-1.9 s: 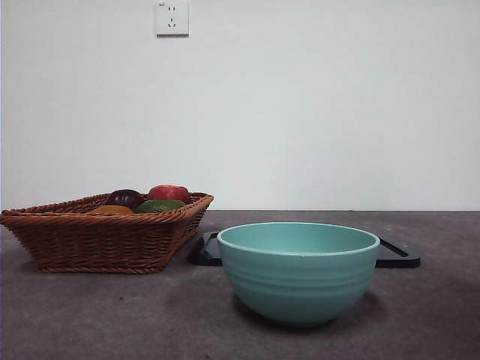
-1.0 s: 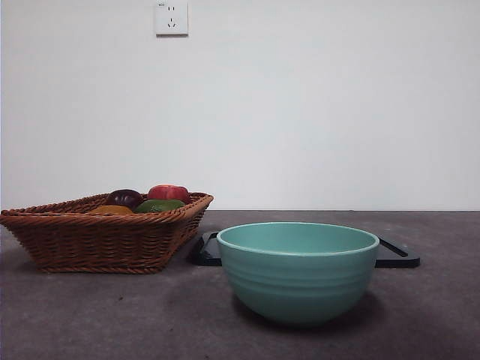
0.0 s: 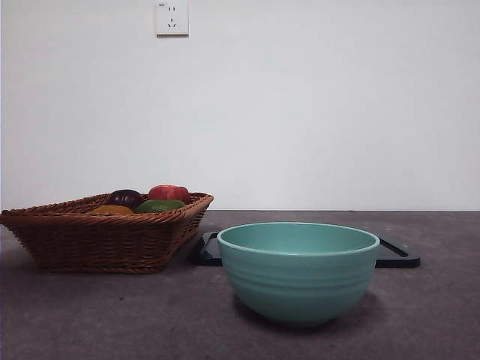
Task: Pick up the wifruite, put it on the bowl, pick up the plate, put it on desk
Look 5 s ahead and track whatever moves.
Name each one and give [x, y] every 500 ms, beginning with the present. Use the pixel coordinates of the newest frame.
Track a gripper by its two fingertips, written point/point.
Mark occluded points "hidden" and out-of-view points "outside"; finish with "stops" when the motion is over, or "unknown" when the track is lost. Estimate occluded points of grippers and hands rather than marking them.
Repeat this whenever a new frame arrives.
orange-brown fruit: [110, 223] [110, 223] [110, 223] [110, 223] [110, 223] [110, 223] [107, 220] [119, 191] [245, 130] [289, 230] [301, 271]
left gripper: outside outside outside [46, 84]/[112, 56] [66, 140]/[131, 123] [81, 201]/[142, 195] [81, 223]/[131, 222] [102, 190]/[146, 198] [222, 135]/[280, 127] [265, 234]/[323, 247] [273, 263]/[333, 266]

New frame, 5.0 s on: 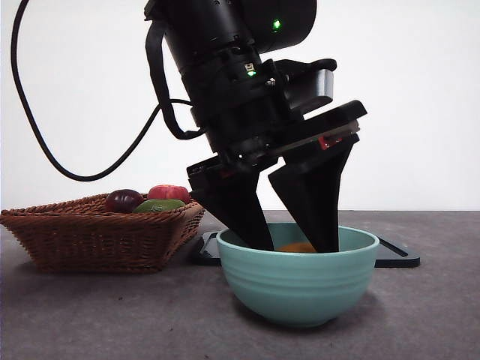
orange-brown fruit: [301, 272] [304, 273] [305, 274] [305, 274] [305, 274] [305, 274] [305, 274] [304, 273] [299, 270] hidden [296, 226]
teal bowl: [299, 273] [299, 273] [299, 273] [299, 273] [299, 273] [299, 273] [299, 273] [298, 273] [292, 257] [295, 198] [290, 227]
left gripper: [274, 264]/[333, 266] [275, 141]/[333, 120] [174, 60]/[210, 32] [91, 70]/[110, 0] [94, 75]/[115, 0] stops
right gripper: outside outside outside outside outside [435, 70]/[478, 96] [345, 191]/[394, 213] [332, 246]/[356, 253] [333, 232]/[343, 235] [330, 180]/[337, 183] [320, 207]/[329, 210]

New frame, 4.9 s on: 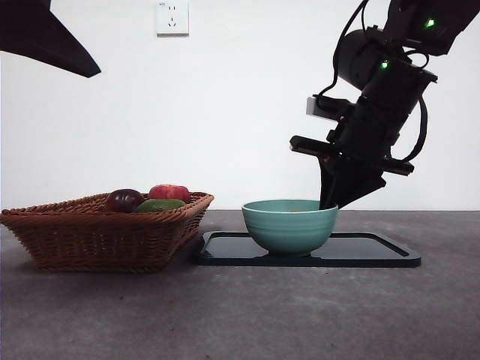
orange-brown fruit: [296, 226] hidden hidden hidden hidden hidden hidden hidden hidden hidden [298, 197]
left gripper: [95, 74]/[116, 0] [95, 74]/[116, 0] [95, 74]/[116, 0] [95, 74]/[116, 0] [95, 74]/[116, 0] [118, 61]/[141, 0] [206, 56]/[241, 12] [260, 135]/[297, 117] [278, 195]/[313, 187] [283, 221]/[312, 219] [284, 201]/[311, 201]
right gripper: [321, 211]/[327, 214] [316, 192]/[337, 196] [385, 73]/[405, 84] [440, 9]/[458, 29] [459, 22]/[477, 50] [459, 23]/[477, 50] [458, 21]/[476, 49] [464, 23]/[478, 50] [466, 24]/[478, 51] stops

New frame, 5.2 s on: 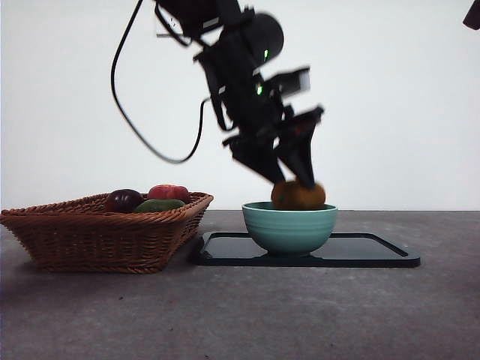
orange-brown fruit: [298, 197] [260, 49] hidden hidden [116, 156] [116, 191] [118, 217] [111, 223] stops
left gripper: [285, 187]/[312, 187] [246, 45]/[272, 35] outside outside [97, 144]/[138, 146] [98, 182]/[137, 184] [99, 211]/[139, 213] [90, 200]/[138, 197] [97, 109]/[145, 85] [97, 64]/[133, 12] [97, 54]/[127, 0]
right gripper: [467, 25]/[478, 52] [468, 30]/[478, 57] [469, 27]/[478, 54] [469, 21]/[478, 48] [469, 20]/[478, 47] [469, 20]/[478, 47] [469, 20]/[478, 47] [469, 21]/[478, 48] [470, 24]/[478, 51] [470, 24]/[478, 51] [446, 19]/[464, 47]

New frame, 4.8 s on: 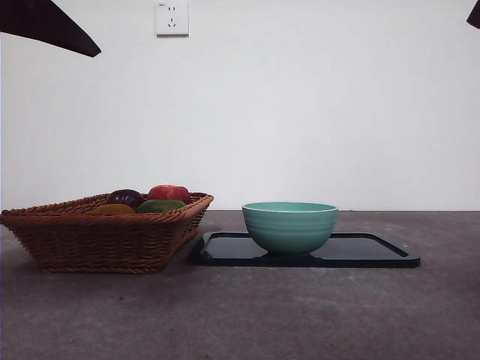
teal bowl: [290, 228] [290, 228] [290, 228] [290, 228] [290, 228] [292, 172] [329, 87] [321, 162] [298, 260] [293, 281] [293, 282]
right gripper: [470, 24]/[478, 51] [416, 14]/[443, 41] [363, 30]/[403, 54] [321, 145]/[358, 156] [312, 209]/[342, 216] [324, 162]/[333, 166] [369, 75]/[380, 79] [361, 145]/[373, 149] [339, 239]/[350, 238] [326, 245]/[352, 244] [343, 121]/[376, 137]

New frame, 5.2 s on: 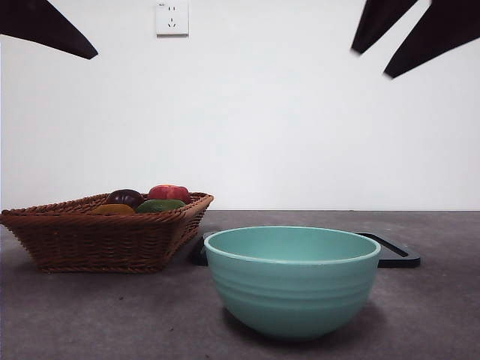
left gripper: [94, 56]/[124, 0] [89, 59]/[118, 0] [90, 57]/[117, 1] [101, 31]/[107, 22] [101, 31]/[107, 22] [98, 24]/[104, 17] [91, 7]/[96, 1] outside outside outside outside
right gripper: [355, 51]/[389, 76] [406, 35]/[437, 69] [406, 36]/[436, 68] [419, 51]/[427, 57] stops

